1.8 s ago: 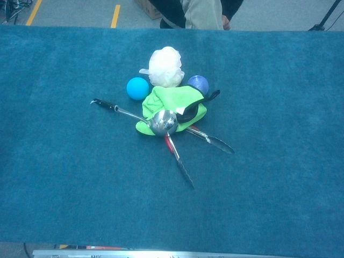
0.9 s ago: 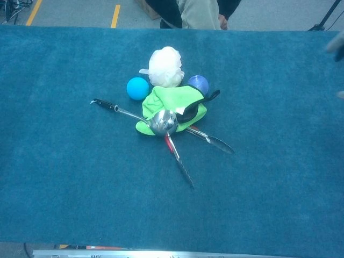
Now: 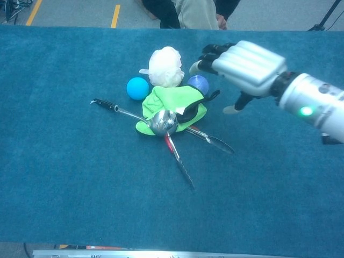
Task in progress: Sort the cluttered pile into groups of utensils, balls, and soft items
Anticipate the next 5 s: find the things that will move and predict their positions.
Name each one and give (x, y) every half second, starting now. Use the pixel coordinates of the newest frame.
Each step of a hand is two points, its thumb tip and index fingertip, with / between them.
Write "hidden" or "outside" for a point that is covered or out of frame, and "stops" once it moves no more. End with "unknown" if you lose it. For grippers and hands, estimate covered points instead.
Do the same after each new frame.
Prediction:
green cloth: (173, 108) (173, 108) (173, 108) (172, 109) (174, 109) (200, 85) (239, 60) (275, 55) (284, 73) (276, 96) (268, 117)
steel ladle: (145, 118) (145, 118) (145, 118) (143, 121) (114, 153) (111, 156) (110, 156) stops
purple ball: (198, 86) hidden hidden hidden hidden hidden (206, 86) stops
right robot hand: (225, 111)/(191, 72) (201, 114)/(170, 82) (195, 117)/(168, 92) (191, 112)/(177, 95) (199, 96)/(194, 86) (239, 53)/(234, 40) (287, 16)/(280, 11) outside (318, 48)/(312, 33) (311, 78)/(300, 63) (302, 117)/(281, 95)

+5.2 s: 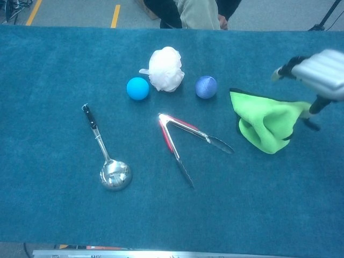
steel ladle: (108, 157) (108, 157) (108, 157) (108, 157) (108, 157) (108, 157) (108, 157) (107, 157) (91, 158) (71, 161) (74, 163)
left robot hand: outside outside outside outside (45, 134)/(71, 107) (66, 140)/(93, 122) (77, 154)/(101, 138) (83, 158)/(105, 143) (77, 162)/(92, 150) (67, 156)/(79, 143) (73, 147)/(94, 131)
right robot hand: (302, 116)/(274, 78) (296, 87)/(275, 45) (276, 87)/(255, 43) (292, 86)/(270, 34) (311, 91)/(290, 38) (326, 96)/(306, 41) (332, 97)/(314, 43) (337, 98)/(320, 43) stops

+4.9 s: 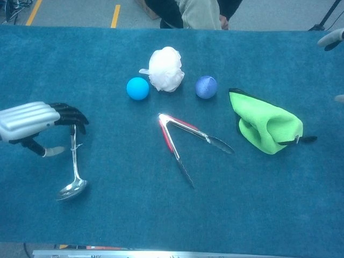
steel tongs with red grips: (186, 139) (186, 139) (186, 139) (186, 139) (186, 139) (186, 139) (178, 141) (164, 138) (140, 134) (101, 139) (78, 141)
left robot hand: (63, 149)/(84, 133) (99, 144)/(122, 127) (128, 145)/(150, 129) (152, 150)/(173, 135) (160, 155)/(181, 141) (159, 159)/(178, 148) (156, 159)/(170, 151) (146, 153)/(155, 146) (123, 145)/(131, 137) (79, 142)/(90, 135) (55, 137)/(77, 117)
right robot hand: (335, 98)/(319, 44) (339, 97)/(323, 42) (343, 96)/(331, 40) (343, 97)/(339, 41) outside outside outside outside outside (343, 97)/(339, 41) (343, 96)/(341, 41)

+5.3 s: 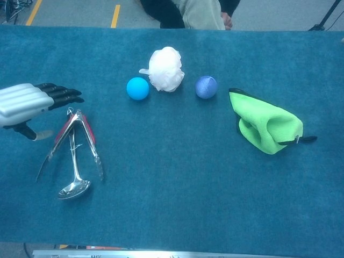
white mesh bath sponge: (166, 69) (166, 69) (166, 69) (166, 69) (166, 69) (166, 69) (165, 70) (165, 72) (168, 74) (181, 66) (220, 87)
left robot hand: (52, 133)/(83, 101) (53, 107)/(79, 69) (49, 96)/(69, 54) (21, 95)/(38, 47) (0, 97)/(8, 49) outside outside outside outside outside outside
right robot hand: (343, 96)/(342, 41) (343, 96)/(340, 41) (340, 92)/(325, 38) (285, 77)/(265, 31) (221, 79)/(196, 36) (189, 82)/(167, 39) (179, 83)/(160, 44) (176, 85)/(160, 56) (177, 81)/(168, 59) (194, 72)/(185, 46) (239, 92)/(227, 66)
human hand: (224, 20)/(226, 28) (222, 26)/(225, 31) (221, 27)/(225, 32) (212, 26)/(215, 31) (198, 23)/(201, 29) (196, 19)/(199, 24) (198, 21)/(202, 26) (201, 23)/(204, 28) stops

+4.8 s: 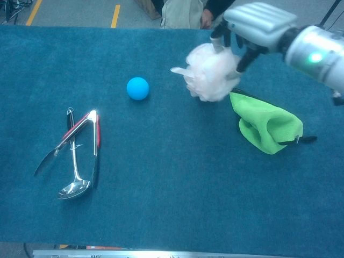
white mesh bath sponge: (211, 72) (237, 116) (263, 147) (240, 171) (223, 190) (215, 197) stops
purple ball: hidden (206, 87) (206, 87) (206, 87) (206, 87) (206, 87) (206, 87) (206, 88) (200, 88) (186, 86) (175, 87)
left robot hand: outside (0, 121)/(11, 74) (3, 125)/(23, 79) (1, 123)/(19, 76) (1, 122)/(18, 75) (0, 121)/(13, 74) (0, 121)/(12, 74) outside outside outside outside
right robot hand: (228, 77)/(218, 51) (260, 121)/(243, 97) (290, 151)/(274, 129) (282, 147)/(238, 105) (272, 111)/(238, 64) (251, 95)/(225, 52) (227, 94)/(203, 57) (213, 99)/(194, 70) (205, 99)/(191, 78) (189, 97)/(178, 75) (176, 98)/(165, 75)

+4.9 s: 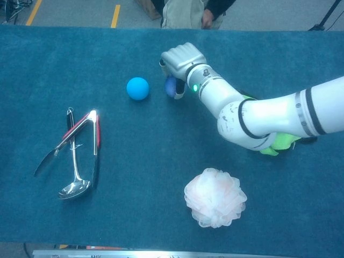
white mesh bath sponge: (216, 198) (216, 198) (216, 198) (216, 198) (216, 198) (216, 198) (216, 198) (215, 197) (213, 196) (225, 177) (250, 162)
purple ball: (175, 87) (172, 88) (167, 86) (166, 88) stops
right robot hand: (177, 97)/(166, 75) (173, 99)/(162, 76) (169, 98)/(154, 68) (173, 87)/(154, 54) (196, 90)/(171, 54) (223, 124)/(186, 91) (237, 164)/(183, 134) (247, 193)/(187, 167) (240, 199)/(183, 177) (248, 179)/(222, 161) (273, 164)/(258, 150)

